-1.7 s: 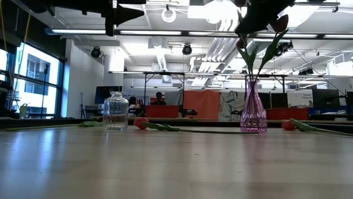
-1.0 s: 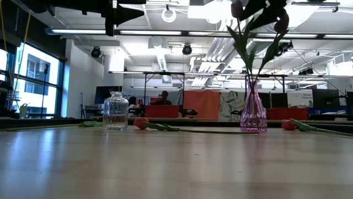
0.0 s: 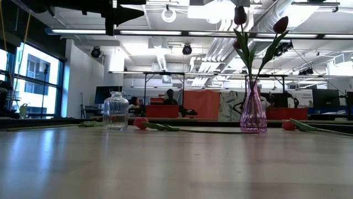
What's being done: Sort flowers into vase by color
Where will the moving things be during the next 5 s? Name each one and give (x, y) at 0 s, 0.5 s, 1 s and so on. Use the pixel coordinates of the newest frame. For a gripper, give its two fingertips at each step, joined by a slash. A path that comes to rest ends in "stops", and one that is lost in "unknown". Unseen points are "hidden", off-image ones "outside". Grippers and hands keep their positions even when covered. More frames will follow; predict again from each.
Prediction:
red tulip: (319, 129) (319, 129) (319, 129) (319, 129) (319, 130) (318, 130) (318, 130) (319, 130) (319, 130) (307, 129) (310, 115)
robot's left gripper: (144, 13)/(146, 4) (144, 14)/(146, 4) (145, 13)/(146, 3) (144, 14)/(146, 5) (144, 14)/(146, 5) (144, 14)/(146, 5) (144, 14)/(146, 5) (144, 14)/(146, 5) (144, 15)/(146, 6) (144, 13)/(145, 3) (136, 2)/outside
robot's right gripper: outside outside (352, 49)/outside (321, 109)/(352, 110) (324, 128)/(349, 120) (331, 137)/(345, 134) (331, 139)/(342, 136) (329, 128)/(337, 126) (331, 138)/(347, 135) (332, 136)/(333, 136) outside

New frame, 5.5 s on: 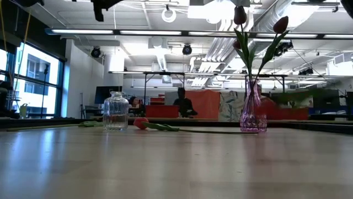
red tulip: (314, 96) (175, 2) hidden hidden hidden hidden hidden (169, 3) (118, 11) (115, 22) (119, 34)
robot's left gripper: outside outside outside outside outside outside outside outside (120, 1)/(120, 1) (118, 27)/(118, 27) (121, 36)/(121, 36)

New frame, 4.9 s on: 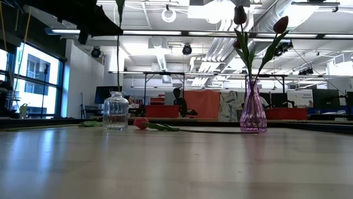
red tulip: (119, 32) (118, 42) (120, 51) (129, 64) (135, 70) stops
red tulip: (70, 125) (70, 125) (70, 125) (70, 125) (70, 125) (70, 125) (70, 125) (72, 125) (76, 109) (84, 52) (93, 11)
robot's left gripper: (122, 33)/(122, 33) (122, 38)/(122, 38) (125, 47)/(125, 47) (118, 52)/(122, 47) (100, 54)/(106, 47) (79, 93)/(89, 92) (80, 116)/(90, 117) (75, 129)/(83, 131) (89, 106)/(89, 106) (100, 53)/(100, 53) outside

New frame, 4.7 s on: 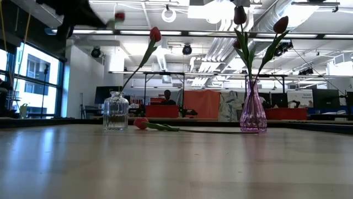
red tulip: (87, 29) (102, 5) (135, 6) (142, 8) (132, 11) (117, 13) (114, 20) (117, 30) (121, 39) (122, 48) (114, 62)
robot's left gripper: (105, 29)/(105, 29) outside outside outside outside outside (121, 7)/(121, 7) (124, 20)/(124, 20) (125, 29)/(125, 29) (125, 35)/(126, 35) (117, 51)/(121, 46)

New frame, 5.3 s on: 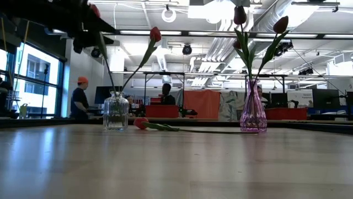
robot's left gripper: (113, 42)/(116, 33) (108, 28)/(110, 18) (106, 8)/outside outside outside outside stops
robot's right gripper: outside outside outside outside outside/(235, 8) (278, 57)/(277, 74) (210, 112)/(218, 114) (205, 135)/(213, 135) (204, 143)/(204, 143) (207, 120)/(212, 121) (225, 124)/(236, 130)

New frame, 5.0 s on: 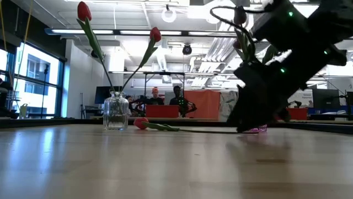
red tulip: (189, 130) (189, 130) (189, 130) (192, 130) (204, 114) (182, 34) hidden hidden hidden hidden hidden
robot's right gripper: (225, 124)/(236, 130) (222, 118)/(230, 121) (229, 129)/(237, 129) (238, 142)/(239, 142) (256, 113)/(256, 113) (282, 33)/(282, 34) outside outside outside outside outside

